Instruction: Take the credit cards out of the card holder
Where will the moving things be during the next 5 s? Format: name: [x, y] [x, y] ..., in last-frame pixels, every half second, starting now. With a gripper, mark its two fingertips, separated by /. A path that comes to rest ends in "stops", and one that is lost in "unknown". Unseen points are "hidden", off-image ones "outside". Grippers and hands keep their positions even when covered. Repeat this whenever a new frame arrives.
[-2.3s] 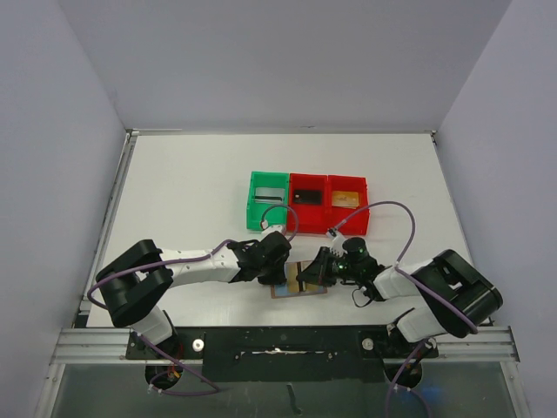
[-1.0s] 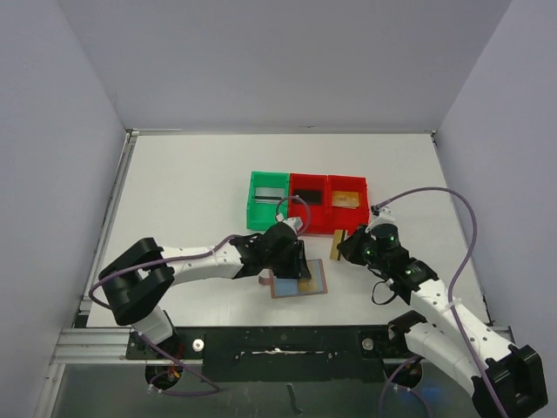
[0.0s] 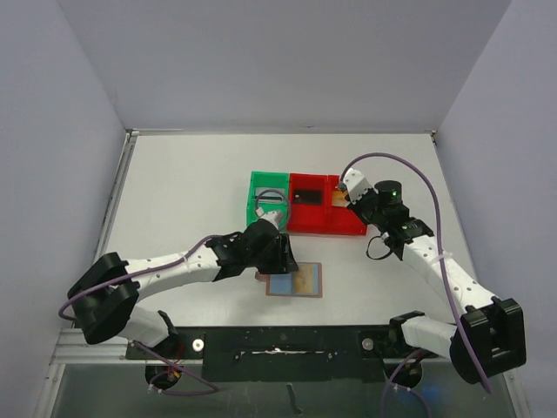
robot's left gripper: [287, 269]/[297, 268] [267, 264]/[280, 261] [265, 264]/[280, 261] [264, 264]/[279, 260] [263, 263]/[278, 258] [262, 258]/[276, 253] [263, 260]/[277, 255] [262, 262]/[276, 257] [263, 262]/[277, 256] [268, 260]/[281, 255] [273, 259]/[285, 253]
robot's right gripper: [356, 203]/[356, 203] [352, 201]/[352, 201] [349, 197]/[349, 197] [348, 193]/[348, 192] [346, 193]/[346, 191] [346, 196]/[347, 192] [346, 203]/[347, 197] [343, 195]/[349, 187] [356, 187]/[370, 190] [359, 192]/[377, 201] [303, 238]/[324, 244]

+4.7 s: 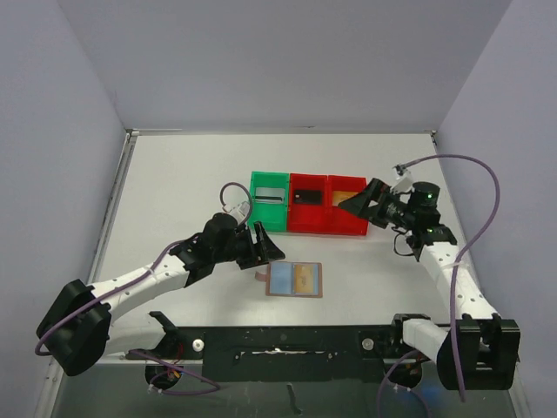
robot's left gripper: [270, 260]/[283, 255] [273, 259]/[285, 253] [276, 263]/[286, 258] [289, 268]/[297, 265] [292, 277]/[299, 275] [290, 278]/[294, 277] [290, 278]/[294, 277] [290, 278]/[294, 277] [291, 278]/[295, 277] [294, 278]/[294, 278] [290, 278]/[290, 278]
robot's right gripper: [339, 204]/[354, 213] [298, 252]/[319, 258] [306, 270]/[316, 276] [310, 273]/[316, 278] [311, 277]/[316, 281] [308, 275]/[313, 278] [310, 274]/[315, 277] [305, 269]/[311, 271] [304, 273]/[308, 275] stops

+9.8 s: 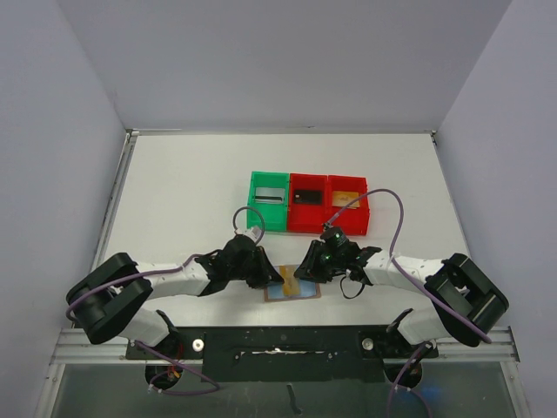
gold credit card: [289, 280] [287, 281] [286, 281] [286, 281] [280, 281] [270, 280] [267, 275] [272, 264] [278, 251] [286, 244] [292, 242]
robot's left gripper: [284, 280]/[284, 280] [280, 281]/[280, 281] [280, 281]/[280, 281] [285, 283]/[285, 283] [278, 282]/[278, 282] [267, 280]/[267, 280] [264, 277]/[264, 277] [270, 265]/[270, 265] [275, 250]/[275, 250] [284, 245]/[284, 245] [288, 243]/[288, 243]
robot's right gripper: [296, 275]/[299, 277] [297, 274]/[301, 276] [289, 272]/[295, 274] [290, 274]/[294, 277] [297, 273]/[301, 276] [288, 261]/[293, 262] [283, 275]/[287, 276] [300, 238]/[314, 244] [323, 220]/[343, 226] [313, 229]/[321, 233] [298, 237]/[300, 238]

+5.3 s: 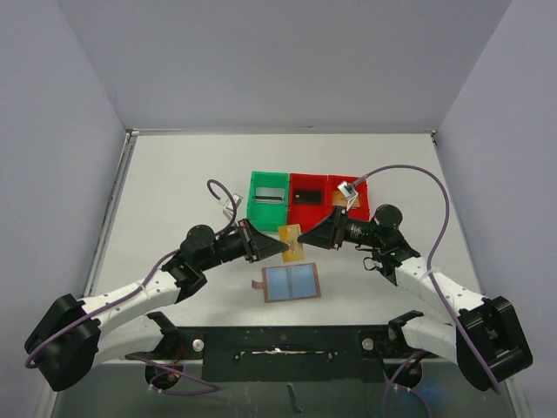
gold credit card: [292, 242] [295, 238] [316, 223] [356, 212] hidden [347, 201] stops
robot's left gripper: [288, 245]/[288, 245] [289, 243]/[289, 243] [280, 250]/[287, 247] [272, 256]/[283, 252] [272, 255]/[283, 251] [269, 254]/[280, 250] stops
robot's right gripper: [298, 238]/[299, 238] [296, 238]/[296, 238] [316, 215]/[316, 215] [356, 208]/[356, 208] [351, 204]/[351, 204] [348, 187]/[348, 187] [346, 188]/[346, 188] [344, 193]/[344, 193] [342, 194]/[342, 194] [342, 202]/[344, 195] [348, 186]/[353, 184]

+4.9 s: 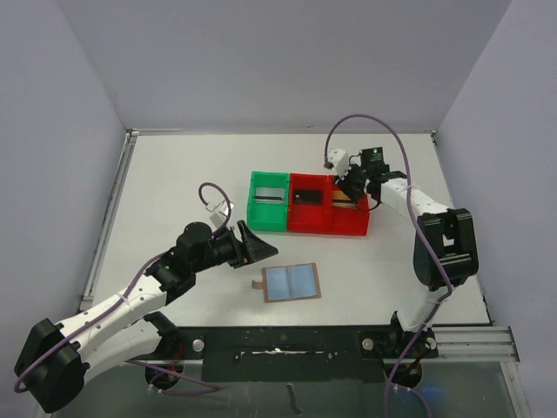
robot's left gripper: [266, 253]/[276, 249] [266, 254]/[277, 250] [266, 254]/[276, 250] [265, 254]/[276, 250] [266, 254]/[276, 250] [265, 254]/[276, 250] [261, 258]/[273, 253] [259, 263]/[272, 258] [269, 274]/[283, 270] [272, 280]/[286, 277] [269, 285]/[283, 282]
robot's right gripper: [345, 192]/[349, 186] [336, 210]/[339, 210] [339, 210]/[342, 210] [340, 210]/[343, 211] [337, 205]/[341, 206] [336, 203]/[341, 204] [337, 178]/[352, 182] [303, 246]/[317, 248] [297, 263]/[310, 266] [299, 270]/[311, 274] [300, 276]/[310, 279]

